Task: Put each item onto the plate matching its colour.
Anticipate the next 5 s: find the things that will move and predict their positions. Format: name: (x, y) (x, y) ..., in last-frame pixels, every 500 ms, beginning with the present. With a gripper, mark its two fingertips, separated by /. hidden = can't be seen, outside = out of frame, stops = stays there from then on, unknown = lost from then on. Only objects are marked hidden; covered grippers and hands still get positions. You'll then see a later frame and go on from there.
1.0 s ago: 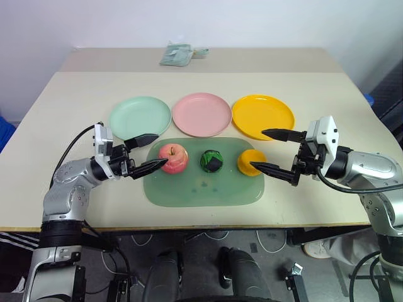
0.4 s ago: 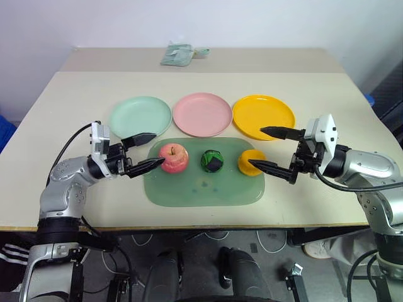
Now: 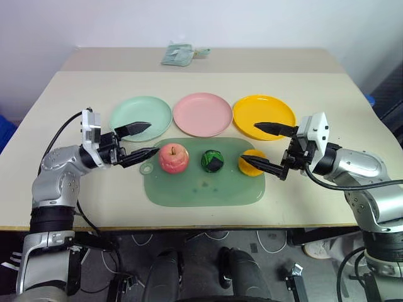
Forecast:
pink-red apple: (173, 159) (173, 159) (173, 158) (174, 157) (182, 112) (198, 102) (218, 103) stops
left gripper: (152, 124)/(160, 148) (158, 122)/(164, 146) (171, 132)/(176, 156) (178, 140)/(183, 163) (179, 96)/(193, 113) (197, 89)/(212, 100) (198, 86)/(217, 101) (215, 128)/(221, 153) (218, 142)/(223, 164) (216, 147)/(223, 163) (212, 145)/(222, 154)
right gripper: (254, 125)/(240, 155) (249, 124)/(235, 156) (241, 132)/(230, 169) (237, 130)/(229, 168) (253, 96)/(235, 131) (269, 81)/(244, 109) (270, 87)/(245, 115) (259, 118)/(244, 150) (256, 123)/(243, 156) (257, 121)/(243, 154) (258, 118)/(243, 151)

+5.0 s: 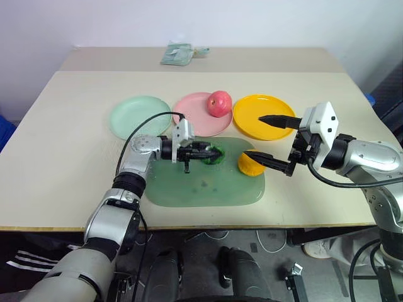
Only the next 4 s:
green and black ball: (213, 154) (157, 108) (134, 111) (130, 115) (130, 115) stops
yellow-orange round fruit: (252, 162) (252, 162) (252, 162) (252, 162) (252, 162) (252, 155) (259, 134) (271, 117) (271, 117)
left gripper: (212, 145)/(222, 154) (154, 100)/(165, 102) (115, 87)/(136, 89) (141, 101)/(154, 113) (160, 119)/(165, 138) (161, 125)/(166, 145) (163, 121)/(170, 141) (162, 116)/(172, 136) (159, 117)/(169, 137)
right gripper: (258, 118)/(243, 151) (259, 114)/(243, 146) (258, 111)/(242, 144) (254, 115)/(238, 145) (250, 131)/(234, 156) (253, 138)/(237, 159) (261, 122)/(245, 138) (271, 94)/(254, 106) (274, 76)/(251, 91)

